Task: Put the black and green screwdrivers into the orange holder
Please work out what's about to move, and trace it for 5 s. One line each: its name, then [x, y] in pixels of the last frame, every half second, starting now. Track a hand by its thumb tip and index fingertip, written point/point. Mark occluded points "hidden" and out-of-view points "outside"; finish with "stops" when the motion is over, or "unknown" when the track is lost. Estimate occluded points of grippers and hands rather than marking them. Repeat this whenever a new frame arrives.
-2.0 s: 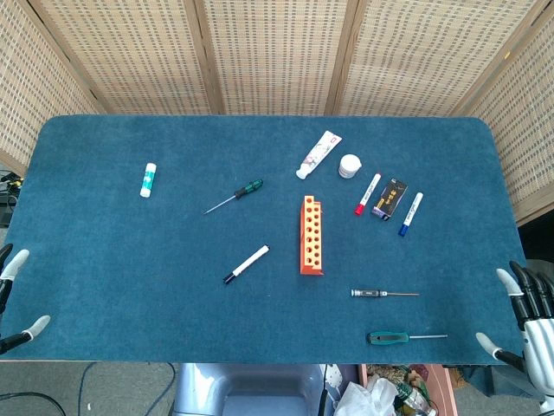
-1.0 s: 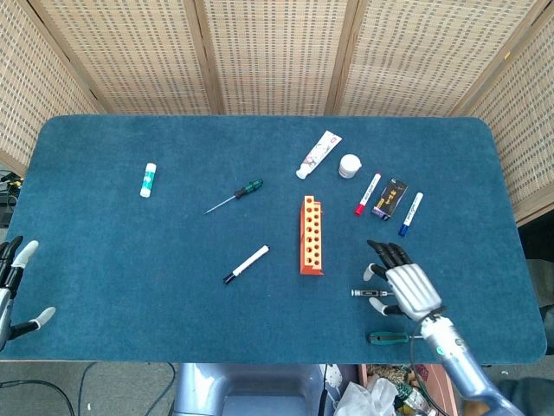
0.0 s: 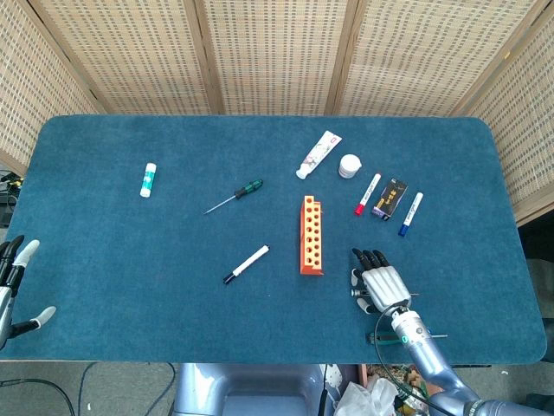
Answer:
black screwdriver with silver cap: [383, 294] [383, 294] [377, 290] [363, 280] [350, 259] [324, 242] [312, 240] [309, 239] [308, 241] [308, 246] [308, 253]
right robot hand: [358, 300]/[354, 284] [360, 300]/[357, 287] [358, 299]/[356, 289] [351, 289]/[351, 276] [346, 264]/[348, 250] [319, 245]/[324, 227] [308, 243]/[311, 224] [305, 241]/[308, 224] [303, 242]/[306, 226] [304, 247]/[306, 231] [306, 257]/[306, 242]

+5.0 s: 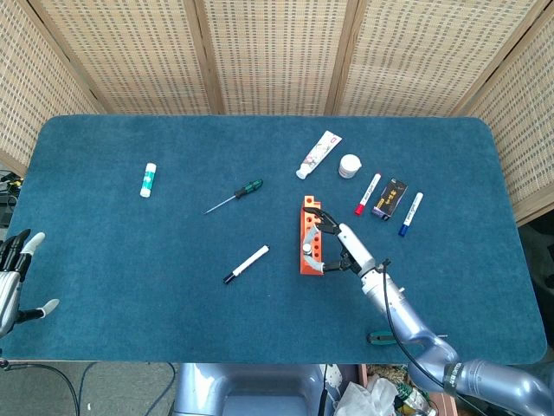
right robot hand: [306, 257]/[306, 242] [308, 258]/[310, 244] [309, 260]/[311, 245] [308, 260]/[309, 246] [308, 257]/[306, 239] [311, 255]/[300, 230] [315, 254]/[303, 229] [320, 252]/[302, 231] [321, 250]/[297, 238] [321, 254]/[300, 248] [328, 258]/[311, 254]

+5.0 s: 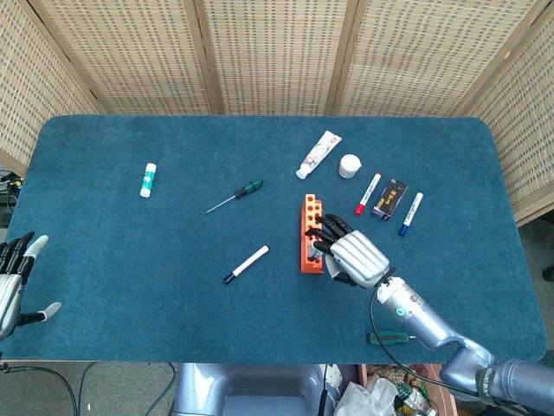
right robot hand: [328, 258]/[311, 254] [329, 253]/[309, 250] [342, 251]/[321, 246] [339, 254]/[319, 250] [334, 253]/[313, 251] [333, 252]/[314, 246] [339, 266]/[326, 236] [385, 310]/[370, 267] [398, 342]/[386, 307] [394, 343]/[386, 318] [391, 346]/[385, 323]

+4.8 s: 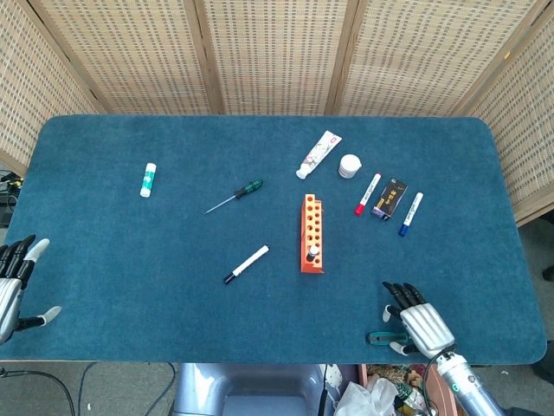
large green screwdriver: [403, 338] [403, 340] [403, 341] [401, 341] [390, 328] [378, 282] [360, 230] [329, 203] [312, 199] [306, 200] [303, 201]
right robot hand: [391, 344]/[385, 321] [390, 348]/[384, 326] [389, 351]/[383, 332] [385, 351]/[381, 334] [376, 336]/[374, 319] [371, 290]/[374, 270] [354, 237]/[359, 215] [324, 209]/[331, 184] [307, 204]/[314, 180] [300, 204]/[308, 181] [299, 205]/[307, 182]

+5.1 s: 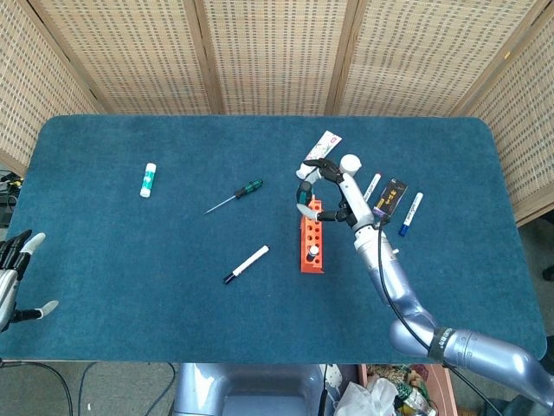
large green screwdriver: [303, 201] [306, 201] [308, 199] [313, 198] [316, 199] [315, 204] [312, 213] [311, 217] [311, 224] [310, 229] [306, 228]
right robot hand: [299, 205]/[306, 182] [301, 206]/[309, 183] [304, 203]/[313, 180] [308, 201]/[317, 178] [312, 203]/[320, 180] [310, 209]/[319, 186] [309, 219]/[314, 197] [308, 224]/[313, 203] [308, 231]/[312, 211] [308, 235]/[310, 217] [307, 237]/[307, 213]

